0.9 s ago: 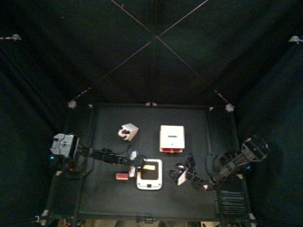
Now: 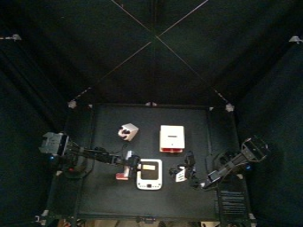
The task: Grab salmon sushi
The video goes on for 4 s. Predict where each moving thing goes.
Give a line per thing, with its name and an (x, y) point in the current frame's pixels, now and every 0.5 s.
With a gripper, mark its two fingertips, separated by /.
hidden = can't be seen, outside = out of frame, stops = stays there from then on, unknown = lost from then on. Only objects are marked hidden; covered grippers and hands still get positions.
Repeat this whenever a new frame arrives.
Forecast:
left gripper: (143, 164)/(143, 170) (142, 164)/(141, 170) (140, 164)/(139, 171) (130, 166)/(129, 173) (125, 170)/(123, 178) (126, 171)/(124, 179) stops
right gripper: (169, 172)/(170, 170) (167, 171)/(167, 169) (161, 171)/(161, 169) (158, 172)/(158, 171) (158, 176)/(158, 174) (158, 178)/(158, 176) stops

